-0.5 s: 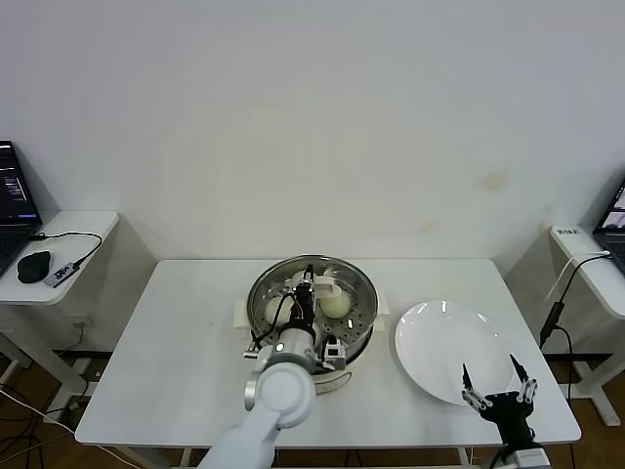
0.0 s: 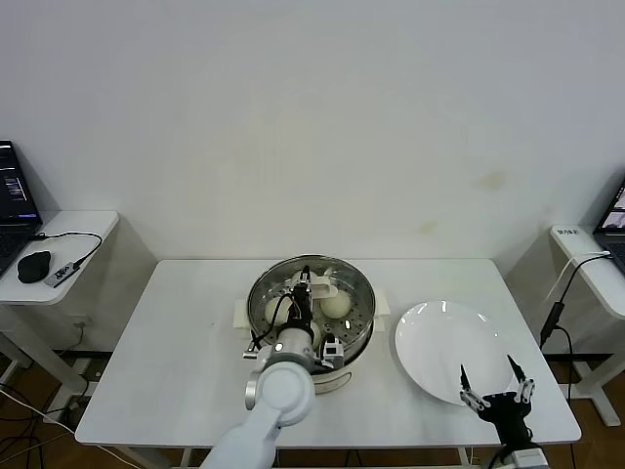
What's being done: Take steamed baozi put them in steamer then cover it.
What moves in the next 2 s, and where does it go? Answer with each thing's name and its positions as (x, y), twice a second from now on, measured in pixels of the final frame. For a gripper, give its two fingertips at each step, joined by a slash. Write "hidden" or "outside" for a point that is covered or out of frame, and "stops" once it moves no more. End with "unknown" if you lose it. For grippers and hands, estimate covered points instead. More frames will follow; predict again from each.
robot's left gripper: (313, 268)/(313, 271) (309, 267)/(309, 270) (309, 264)/(311, 281) (299, 269)/(309, 299) (225, 290)/(266, 313)
robot's right gripper: (514, 361)/(468, 368) (510, 361)/(465, 369) (508, 361)/(464, 369) (508, 363)/(463, 371) (499, 364)/(456, 373)

